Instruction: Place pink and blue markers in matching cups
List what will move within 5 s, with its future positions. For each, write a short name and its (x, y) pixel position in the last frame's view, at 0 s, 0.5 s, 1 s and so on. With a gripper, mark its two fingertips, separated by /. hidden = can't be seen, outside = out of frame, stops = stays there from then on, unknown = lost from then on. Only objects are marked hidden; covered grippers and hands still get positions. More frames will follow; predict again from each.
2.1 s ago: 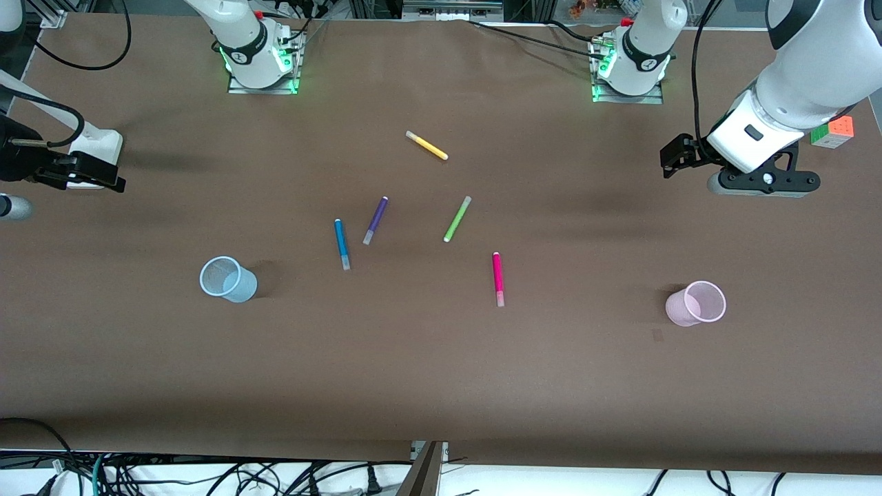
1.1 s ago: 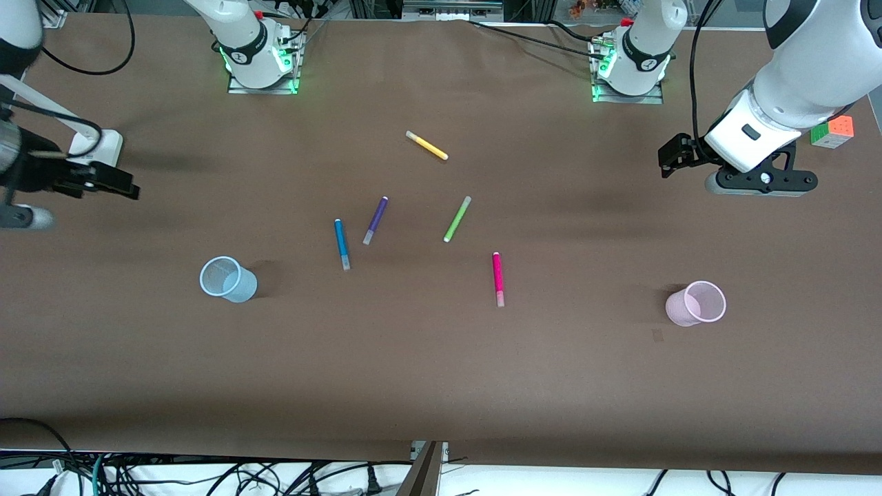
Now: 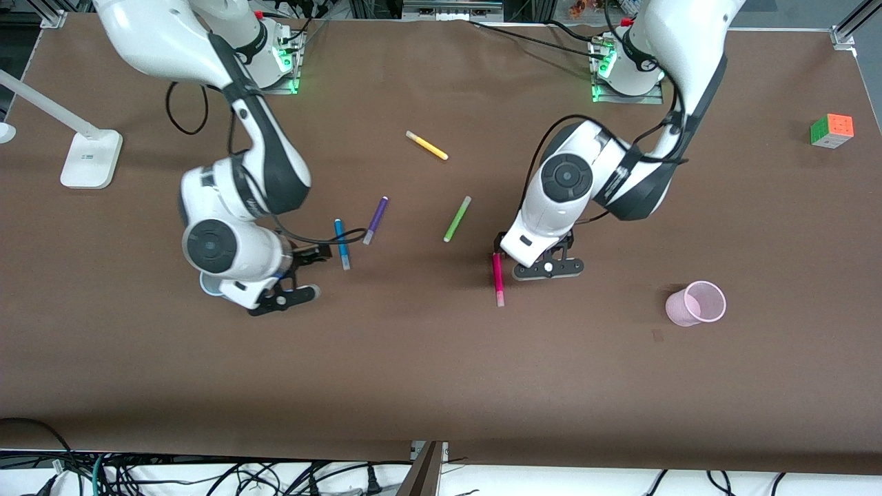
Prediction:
blue marker: (342, 244) (342, 244) (342, 244) (342, 244) (342, 244) (341, 245) (329, 258) (280, 270) (241, 280) (232, 282) (230, 282)
pink marker: (498, 278) (498, 278) (498, 278) (498, 278) (498, 278) (498, 279) (508, 287) (590, 297) (661, 304) (695, 301) (700, 301)
robot's left gripper: (506, 254)/(546, 250) (494, 266)/(531, 262) (484, 265)/(520, 261) (485, 270)/(520, 268) (488, 274)/(519, 275) (497, 278)/(508, 278) (502, 287)/(509, 287) (565, 290)/(573, 290) (666, 298)/(674, 303) (688, 299)/(692, 306) (693, 299)/(696, 306)
robot's right gripper: (284, 270)/(323, 258) (312, 284)/(348, 273) (326, 280)/(356, 270) (330, 274)/(357, 266) (334, 266)/(348, 263) (337, 268)/(346, 265) (330, 283)/(336, 281) (275, 286)/(281, 281) (241, 284)/(244, 277) (241, 284)/(243, 277) (234, 277)/(235, 268)

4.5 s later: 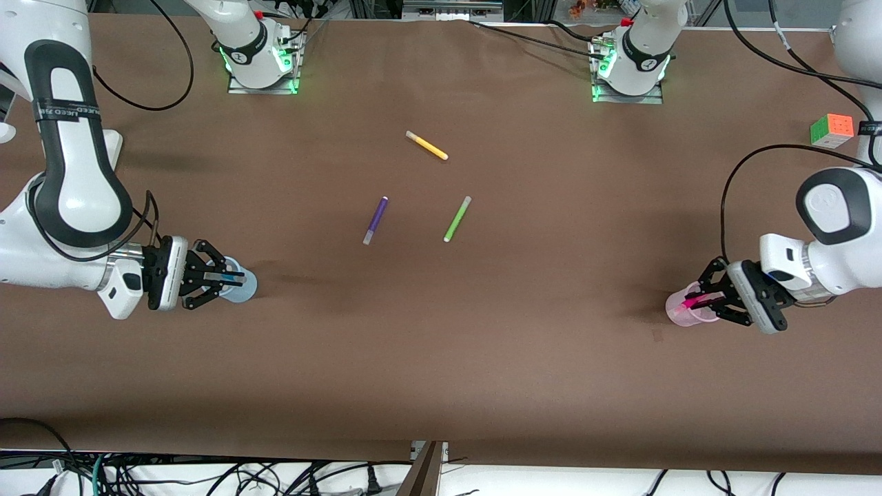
robot's left gripper: (688, 299)/(692, 306) (693, 299)/(696, 307) (695, 302)/(698, 309) (699, 302)/(702, 309) (692, 300)/(697, 312) (695, 285)/(710, 324) (731, 276)/(758, 317) (724, 220)/(775, 241) (695, 183)/(749, 184) (690, 182)/(744, 184) (686, 185)/(742, 187)
robot's right gripper: (241, 284)/(242, 277) (233, 278)/(234, 266) (215, 293)/(227, 253) (198, 287)/(225, 259) (215, 259)/(255, 250) (183, 232)/(231, 231) (95, 208)/(147, 213) (64, 174)/(116, 182) (67, 169)/(120, 173) stops

